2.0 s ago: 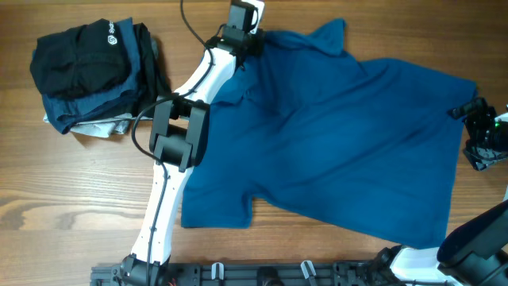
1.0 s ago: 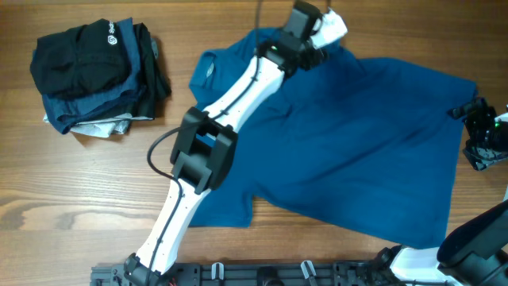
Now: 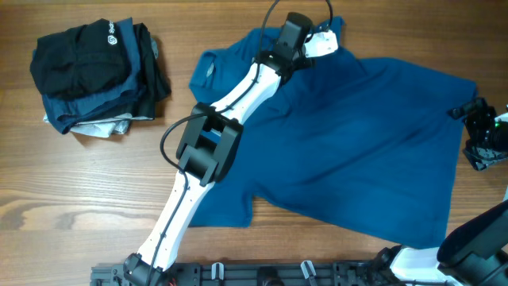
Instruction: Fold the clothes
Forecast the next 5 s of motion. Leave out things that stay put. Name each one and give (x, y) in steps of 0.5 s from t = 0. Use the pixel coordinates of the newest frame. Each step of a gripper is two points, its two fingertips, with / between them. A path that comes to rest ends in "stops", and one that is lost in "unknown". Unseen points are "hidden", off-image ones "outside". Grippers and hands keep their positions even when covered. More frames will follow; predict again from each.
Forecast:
robot's left gripper: (306, 24)/(311, 49) (319, 29)/(324, 50) (322, 38)/(322, 41) (313, 22)/(314, 24) (290, 19)/(293, 21) (298, 49)/(298, 49) (258, 45)/(258, 45) (259, 70)/(259, 70) (244, 99)/(244, 99) (285, 55)/(298, 64) (286, 43)/(295, 60)

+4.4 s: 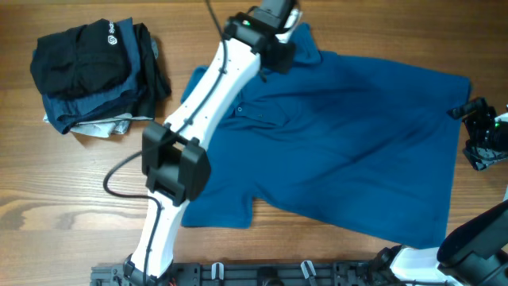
robot's left gripper: (272, 54)/(286, 59) (286, 50)/(295, 66) (286, 51)/(292, 67) (295, 56)/(297, 60) (292, 37)/(294, 41) (253, 14)/(258, 16) (258, 38)/(279, 60) (274, 36)/(290, 61) (280, 40)/(292, 62) (295, 46)/(295, 46) (266, 14)/(268, 15)

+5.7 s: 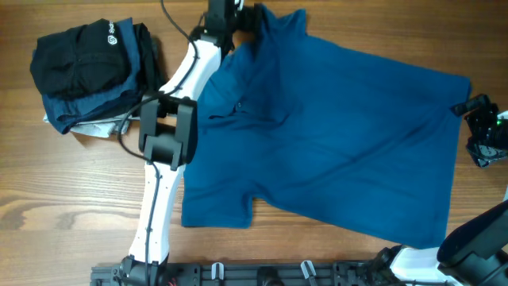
robot's left gripper: outside/(261, 3) outside (266, 24)/(269, 25) (257, 50)/(257, 50) (257, 21)/(257, 21) (266, 26)/(266, 26) (259, 26)/(275, 29) (255, 35)/(269, 39) (252, 23)/(267, 27) (259, 29)/(275, 35) (254, 30)/(264, 34)

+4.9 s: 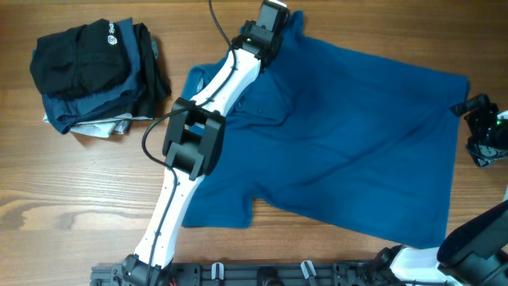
robot's left gripper: (256, 30)/(266, 35) (262, 33)/(264, 34) (257, 26)/(257, 26) (255, 28)/(269, 34) (255, 26)/(268, 31) (254, 28)/(267, 33) (254, 31)/(267, 36) (257, 29)/(262, 31) (260, 13)/(265, 15) (238, 11)/(244, 12) (283, 22)/(283, 22)

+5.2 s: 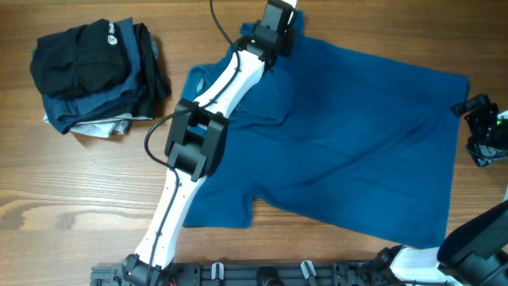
robot's left gripper: (280, 29)/(280, 29) (277, 33)/(277, 33) (266, 34)/(266, 34) (261, 22)/(261, 22) outside outside (175, 7)/outside stops
robot's right gripper: (453, 108)/(468, 144) (453, 108)/(468, 144) (453, 108)/(468, 143) (453, 108)/(468, 144) (453, 108)/(468, 143) (453, 108)/(468, 143) (478, 86)/(475, 126) (446, 104)/(461, 139) (463, 58)/(464, 58) (438, 79)/(438, 79) (447, 95)/(448, 95)

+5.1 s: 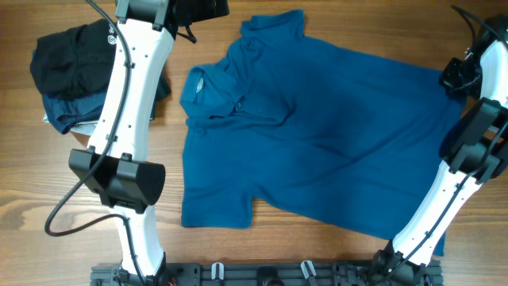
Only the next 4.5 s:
blue polo shirt: (322, 132) (325, 129) (328, 125) (330, 123) (330, 123) (330, 123) (330, 123) (328, 123) (321, 121) (314, 120)
robot's left gripper: (175, 7)/outside (175, 7)/outside (175, 7)/outside (175, 5)/outside (211, 6)/(211, 6) (209, 46)/(223, 47) (217, 54)/(226, 58) (217, 55)/(232, 63) (221, 60)/(229, 65) (201, 62)/(202, 63)
robot's right gripper: (449, 93)/(449, 93) (454, 81)/(455, 81) (461, 53)/(462, 53) outside (501, 23)/outside stops

